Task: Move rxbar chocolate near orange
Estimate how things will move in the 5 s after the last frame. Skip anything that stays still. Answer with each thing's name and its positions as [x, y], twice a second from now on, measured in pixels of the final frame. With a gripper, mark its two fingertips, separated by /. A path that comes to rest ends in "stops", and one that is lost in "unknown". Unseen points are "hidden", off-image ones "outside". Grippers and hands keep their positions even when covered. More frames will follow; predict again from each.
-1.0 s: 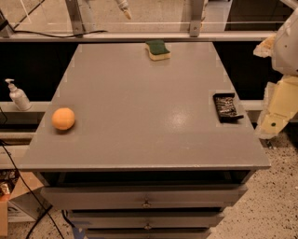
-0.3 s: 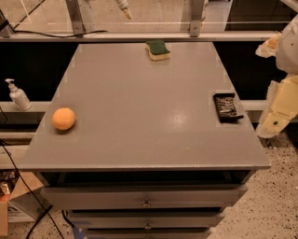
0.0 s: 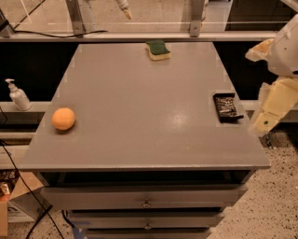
black rxbar chocolate wrapper: [226, 108] [226, 108] [226, 108] [226, 108] [226, 108] [226, 108] [226, 108] [225, 110] [224, 112] [216, 108] [198, 92]
robot gripper with yellow fingers: [254, 132]/[247, 56] [237, 129]/[235, 60] [225, 122]/[229, 63] [226, 122]/[230, 65] [225, 125]/[232, 73] [225, 128]/[234, 81] [222, 131]/[231, 91] [218, 127]/[226, 93] [217, 121]/[221, 100] [209, 117]/[212, 95] [194, 102]/[193, 79]

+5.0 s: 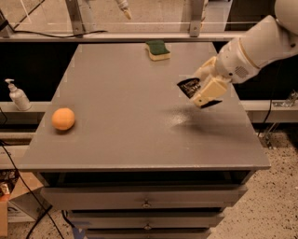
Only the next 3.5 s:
black rxbar chocolate wrapper: [198, 92] [186, 81] [167, 90] [144, 105] [120, 113] [96, 122] [90, 129] [94, 134]
robot gripper with yellow fingers: [194, 102]/[193, 79] [182, 88]/[181, 65] [162, 85]/[161, 70] [139, 90]/[138, 83] [114, 99]/[112, 93] [89, 108]/[87, 102] [86, 120]/[80, 98] [95, 134]/[83, 88]

